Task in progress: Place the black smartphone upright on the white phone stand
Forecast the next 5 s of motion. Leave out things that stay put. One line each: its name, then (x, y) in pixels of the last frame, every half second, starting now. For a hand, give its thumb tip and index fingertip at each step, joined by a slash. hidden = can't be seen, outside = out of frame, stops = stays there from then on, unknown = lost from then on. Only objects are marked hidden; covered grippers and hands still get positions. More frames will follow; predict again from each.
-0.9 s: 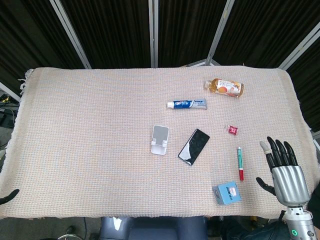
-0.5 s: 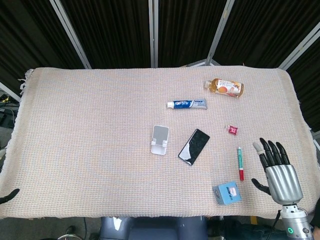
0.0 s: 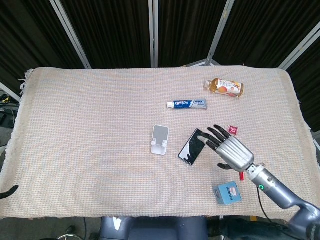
black smartphone: (194, 147) (194, 147) (194, 147) (195, 148) (197, 146) (194, 127) (173, 116) (157, 125) (159, 127) (162, 128) (164, 128)
left robot hand: (18, 186)/(5, 148) (18, 183)/(5, 146) (18, 182)/(5, 145) (19, 182)/(6, 145) (22, 183)/(10, 146) (19, 183)/(6, 145) (15, 182)/(2, 145) stops
right robot hand: (218, 164)/(198, 137) (204, 157)/(184, 142) (198, 153)/(180, 146) (199, 154)/(182, 148) (202, 152)/(183, 148) (199, 134)/(181, 133) (181, 121)/(162, 117) (167, 127)/(146, 127) (169, 129)/(149, 128) (171, 131)/(151, 130) (173, 132)/(152, 131)

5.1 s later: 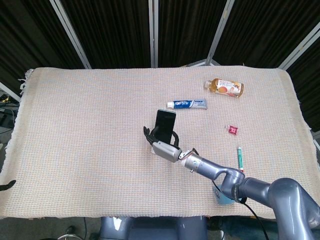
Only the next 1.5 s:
right robot hand: (174, 132)/(152, 131) (176, 130)/(149, 133) (198, 131)/(172, 124) (232, 147)/(219, 117)

